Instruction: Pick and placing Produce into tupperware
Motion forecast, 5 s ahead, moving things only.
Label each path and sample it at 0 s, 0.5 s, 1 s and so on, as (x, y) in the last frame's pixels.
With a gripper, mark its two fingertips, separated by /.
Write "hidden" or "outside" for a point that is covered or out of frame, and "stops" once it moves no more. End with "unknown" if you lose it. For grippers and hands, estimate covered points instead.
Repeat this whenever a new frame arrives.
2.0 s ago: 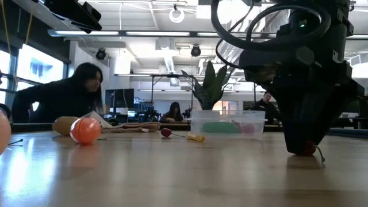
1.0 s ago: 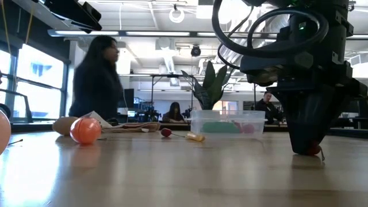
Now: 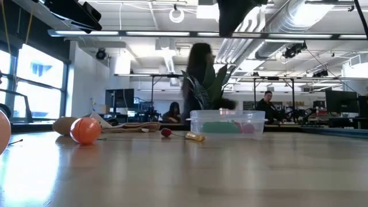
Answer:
red cherry with stem: (227, 32) hidden (239, 119) (238, 122) (236, 126) stops
robot's right gripper: (224, 39)/(228, 39) (246, 95)/(249, 94) (240, 122)/(243, 121) (235, 122)/(239, 121) (238, 121)/(244, 119) (241, 82)/(246, 80) (278, 37)/(283, 38) (271, 27)/(269, 39) (261, 27)/(260, 33) (284, 33)/(283, 35) (280, 49)/(279, 50)

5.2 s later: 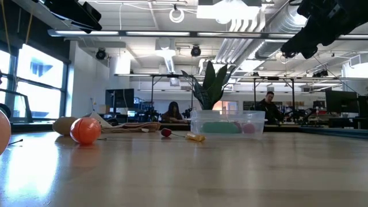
robot's left gripper: (101, 24)/(97, 21) (101, 24)/(97, 21) (105, 27)/(101, 26) outside outside (101, 37)/(101, 35) (84, 77)/(84, 76) (68, 95)/(67, 95) (74, 96)/(73, 95) (71, 108)/(70, 109) (76, 116)/(75, 117)

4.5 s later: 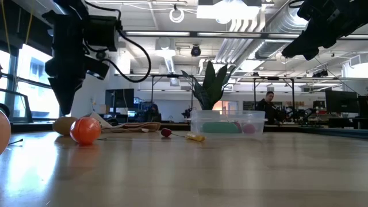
brown potato: (67, 126) (67, 126) (67, 126) (67, 126) (68, 126) (69, 125) (96, 106) (149, 55) (193, 42) (212, 79) (215, 104)
robot's left gripper: (71, 108)/(70, 109) (76, 116)/(75, 117) (74, 127)/(72, 130) (77, 126)/(75, 130) (78, 126)/(77, 129) (78, 126)/(76, 129) (96, 114)/(95, 115) (161, 55)/(163, 48) (203, 37)/(204, 26) (224, 82)/(226, 77) (219, 109)/(221, 108)

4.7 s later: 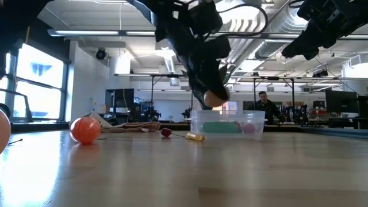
brown potato: (216, 97) (214, 109) (212, 120) (213, 125) stops
clear plastic container: (228, 124) (224, 124) (220, 124) stops
yellow baby corn: (195, 137) (191, 137) (187, 137) stops
robot's left gripper: (224, 95)/(226, 92) (218, 109)/(220, 109) (218, 119)/(220, 120) (218, 118)/(220, 119) (213, 104)/(216, 104) (174, 70)/(171, 63) (155, 105)/(151, 103) (165, 112)/(163, 112) (170, 115)/(168, 115) (171, 121)/(170, 122) (170, 125)/(169, 127)

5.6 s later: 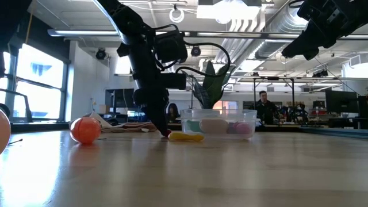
red cherry with stem: (166, 132) (167, 133) (167, 133) (166, 129) (167, 111) (181, 110) (195, 109) (200, 109) (197, 115) (195, 118) (195, 120)
robot's left gripper: (169, 126)/(168, 127) (169, 130)/(168, 131) (169, 130)/(168, 131) (166, 128)/(166, 128) (166, 102)/(166, 102) (192, 81)/(192, 79) (201, 101)/(202, 100) (201, 103)/(202, 103) (199, 110)/(200, 110) stops

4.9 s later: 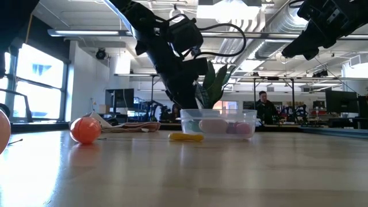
red cherry with stem: (195, 118) (196, 127) (197, 128) (197, 128) (197, 128) (197, 128) (197, 128) (198, 128) (202, 128) stops
robot's left gripper: (200, 112)/(201, 112) (201, 112)/(201, 112) (201, 105)/(203, 106) (176, 93)/(174, 92) (159, 97)/(155, 96) (170, 111)/(168, 112) (179, 112)/(177, 112) (182, 114)/(181, 114) (190, 109)/(189, 108) (186, 126)/(184, 127) (181, 128)/(179, 130)

